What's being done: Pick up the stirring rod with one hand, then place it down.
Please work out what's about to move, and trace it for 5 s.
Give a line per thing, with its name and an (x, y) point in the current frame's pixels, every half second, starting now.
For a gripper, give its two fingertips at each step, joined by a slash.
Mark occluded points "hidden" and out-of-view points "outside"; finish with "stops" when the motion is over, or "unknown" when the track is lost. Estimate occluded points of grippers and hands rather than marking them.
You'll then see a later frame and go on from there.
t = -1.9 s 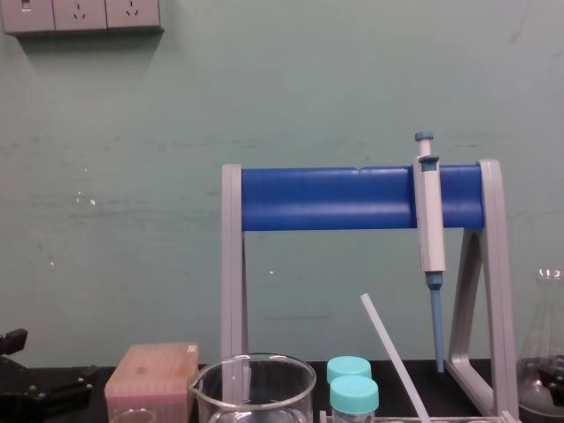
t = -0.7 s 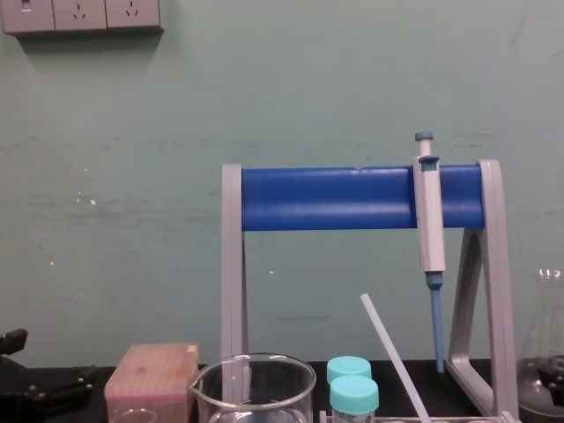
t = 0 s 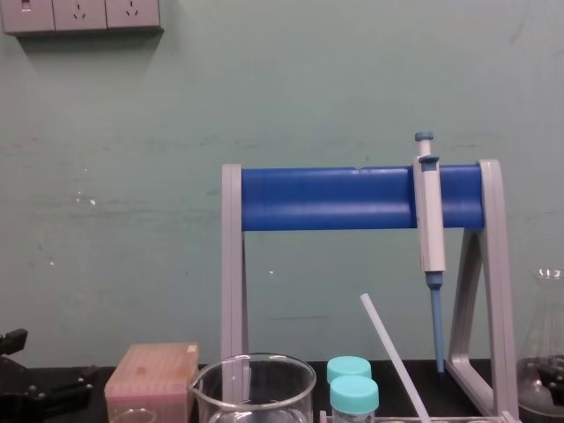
white stirring rod: (425, 418) (425, 418) (425, 418) (425, 418) (425, 418) (425, 418) (426, 417) (428, 416) (424, 395) (434, 337) (458, 244)
right black gripper: (540, 375)/(562, 361) (475, 341)/(532, 323) (397, 343)/(450, 324) (350, 344)/(401, 325) (335, 345)/(386, 325) (334, 346)/(382, 326) (343, 343)/(377, 329) (355, 339)/(370, 332) (361, 312)/(369, 308) (387, 245)/(393, 241) (426, 153)/(433, 149)

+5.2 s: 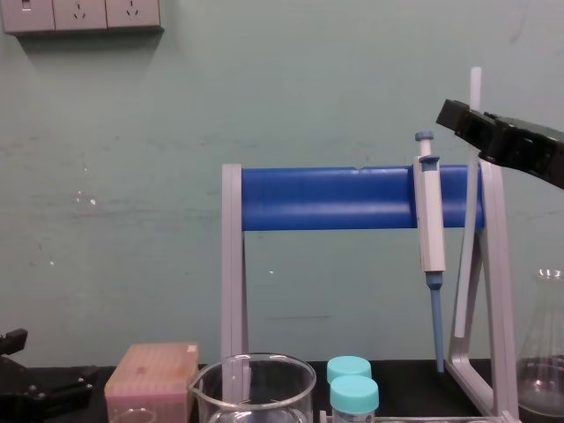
white stirring rod: (468, 202) (471, 206) (471, 211) (470, 215) (469, 216) (470, 214) (466, 215) (461, 226) (453, 262) (449, 307) (432, 333)
right black gripper: (441, 114)/(449, 110) (443, 118)/(450, 115) (442, 122)/(449, 119) (439, 126)/(446, 123) (438, 127)/(445, 124) (439, 125)/(446, 123) (435, 127)/(442, 124) (427, 140)/(434, 137) (414, 172)/(421, 168) (407, 217)/(414, 212) (386, 242)/(394, 237)

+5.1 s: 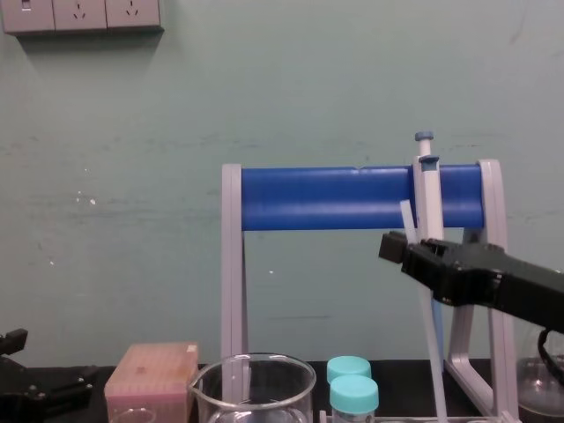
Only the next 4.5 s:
white stirring rod: (428, 338) (426, 375) (427, 399) (427, 410) (424, 416) stops
right black gripper: (382, 247)/(390, 242) (376, 285)/(384, 280) (374, 311)/(382, 306) (370, 318)/(383, 311) (364, 319)/(384, 309) (358, 321)/(392, 305) (365, 326)/(413, 304) (421, 336)/(469, 320) (477, 345)/(525, 335) (511, 351)/(559, 344)

